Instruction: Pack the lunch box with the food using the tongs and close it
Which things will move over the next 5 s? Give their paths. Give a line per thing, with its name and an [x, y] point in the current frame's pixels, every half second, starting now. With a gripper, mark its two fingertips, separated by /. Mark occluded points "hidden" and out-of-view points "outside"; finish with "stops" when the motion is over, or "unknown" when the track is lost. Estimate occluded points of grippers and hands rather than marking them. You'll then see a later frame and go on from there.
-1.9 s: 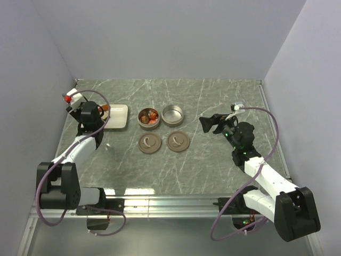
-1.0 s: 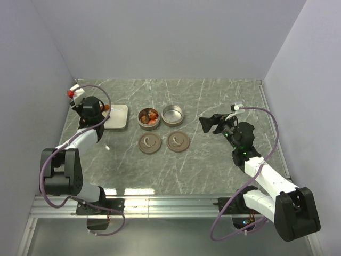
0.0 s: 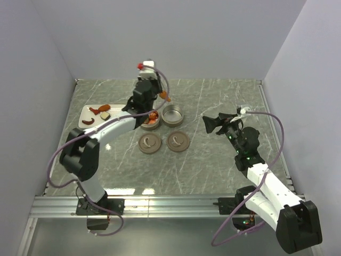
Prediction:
metal tongs: [157, 81] [166, 90] [169, 93] [171, 96] [171, 96] [147, 87] [113, 90] [105, 94] [98, 98] [98, 98] [118, 92]
orange fried chicken piece: [165, 97] [170, 106] [175, 109] [176, 111] stops
black and cream sushi piece: [105, 116] [105, 116] [105, 116] [105, 116] [105, 116] [105, 116] hidden hidden hidden hidden [127, 108]
robot's left gripper: [153, 76]/[158, 76] [163, 85]/[168, 86] [168, 88]/[173, 89] [170, 91]/[176, 92] [169, 91]/[177, 93] [140, 79]/[150, 78] [103, 91]/[112, 88] [91, 100]/[99, 95] [85, 102]/[93, 97] [90, 99]/[95, 97] [119, 90]/[124, 89]

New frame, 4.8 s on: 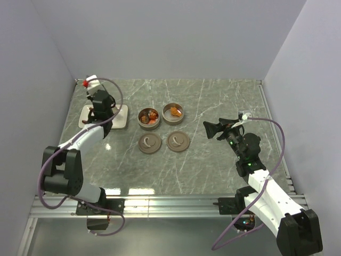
metal tongs: [102, 94] [143, 88] [164, 86] [167, 88] [168, 89] [166, 88] [147, 90] [121, 93] [100, 97] [96, 99] [94, 98]
black and cream sushi piece: [114, 109] [148, 106] [166, 106] [168, 109] [172, 113] [173, 115] stops
robot's left gripper: [100, 95]/[104, 92] [145, 81]/[150, 81] [164, 87]/[169, 88] [167, 89]/[171, 90] [165, 90]/[172, 91] [165, 89]/[173, 91] [128, 78]/[137, 77] [97, 91]/[106, 87] [91, 97]/[99, 93] [88, 98]/[95, 93] [86, 99]/[93, 94]

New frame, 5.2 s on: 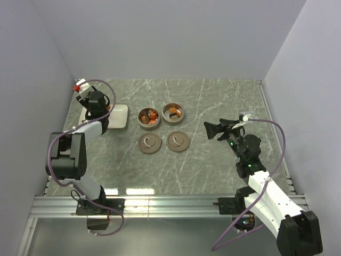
metal tongs: [94, 98] [94, 98] [97, 93] [140, 87] [169, 92] [171, 93] [171, 92] [154, 93] [123, 96] [98, 98] [88, 99]
red-orange oval food piece: [104, 108] [105, 108] [109, 104] [151, 100] [177, 110] stops
robot's left gripper: [87, 99]/[93, 94] [89, 97]/[92, 94] [93, 93]/[96, 91] [139, 85]/[143, 85] [170, 91]/[174, 91] [171, 91]/[175, 92] [170, 91]/[178, 93] [163, 91]/[170, 93] [117, 87]/[125, 86] [90, 100]/[97, 96] [81, 103]/[88, 98]
robot's right gripper: [205, 122]/[220, 119] [205, 122]/[220, 119] [205, 122]/[220, 119] [205, 122]/[220, 119] [205, 121]/[220, 119] [205, 122]/[220, 119] [205, 122]/[220, 119] [205, 122]/[220, 119] [205, 122]/[219, 120] [199, 105]/[213, 102] [197, 99]/[210, 95]

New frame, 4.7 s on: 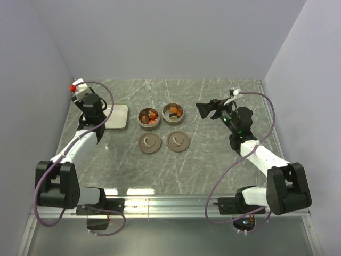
metal tongs: [91, 99] [87, 99] [83, 97] [82, 96] [81, 95] [87, 93] [94, 94] [101, 95] [116, 96] [132, 106] [135, 113]
small dark red drumstick: hidden hidden [94, 111] [94, 111] [95, 112] [99, 111] [102, 111] [102, 111] hidden hidden [102, 111]
robot's left gripper: [83, 100]/[90, 96] [79, 103]/[86, 99] [76, 97]/[82, 93] [74, 98]/[80, 94] [76, 95]/[79, 93] [83, 90]/[84, 90] [85, 92]/[86, 92] [92, 94]/[93, 94] [107, 86]/[108, 86] [128, 101]/[129, 101] [131, 105]/[132, 106]
robot's right gripper: [197, 103]/[210, 100] [198, 98]/[211, 94] [200, 96]/[213, 93] [200, 96]/[213, 94] [200, 96]/[212, 93] [201, 96]/[214, 93] [202, 97]/[215, 94] [202, 98]/[214, 95] [176, 107]/[185, 100] [160, 117]/[162, 112] [149, 135]/[148, 129]

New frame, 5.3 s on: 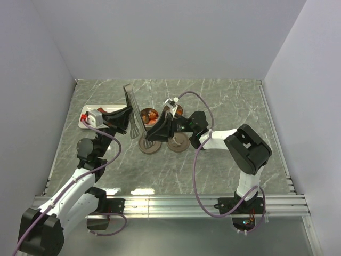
metal tongs: [135, 114] [133, 116] [139, 117] [141, 119] [142, 124] [140, 127] [139, 129] [138, 129] [122, 114] [108, 108] [100, 103]
robot's left gripper: [130, 106]/[131, 107] [130, 108]/[133, 110] [125, 110]/[134, 115] [134, 115]/[142, 124] [133, 108]/[139, 117] [134, 108]/[140, 119] [134, 106]/[140, 116] [137, 111]/[139, 115] [115, 97]/[120, 98] [95, 97]/[101, 95] [89, 90]/[96, 87]
robot's right gripper: [147, 138]/[146, 134] [145, 140]/[145, 140] [150, 140]/[150, 140] [152, 141]/[152, 141] [153, 146]/[153, 146] [152, 150]/[152, 150] [151, 153]/[151, 153] [152, 151]/[152, 151] [164, 136]/[163, 131] [169, 137]/[169, 129] [168, 135]/[169, 129]

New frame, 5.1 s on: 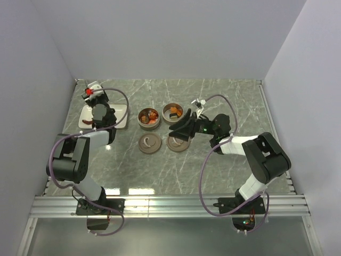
metal tongs: [99, 101] [95, 98] [93, 96] [96, 94] [110, 88] [126, 90] [137, 92] [137, 88] [115, 91] [88, 103] [78, 107]
small dark red drumstick: hidden hidden hidden hidden [122, 107] [136, 112] [146, 116] [149, 118] stops
robot's left gripper: [86, 89]/[94, 85] [83, 89]/[90, 85] [83, 86]/[87, 83] [86, 83]/[90, 81] [100, 73]/[104, 72] [117, 74]/[122, 74] [132, 78]/[136, 78] [132, 74]/[140, 74] [103, 79]/[110, 77] [71, 94]/[78, 90] [59, 100]/[65, 95]
robot's right gripper: [169, 133]/[169, 127] [173, 128]/[174, 118] [176, 122]/[180, 111] [178, 123]/[182, 112] [178, 123]/[182, 113] [179, 125]/[184, 115] [180, 125]/[185, 115] [180, 127]/[185, 116] [180, 127]/[184, 116] [179, 114]/[182, 104] [182, 111]/[184, 103]

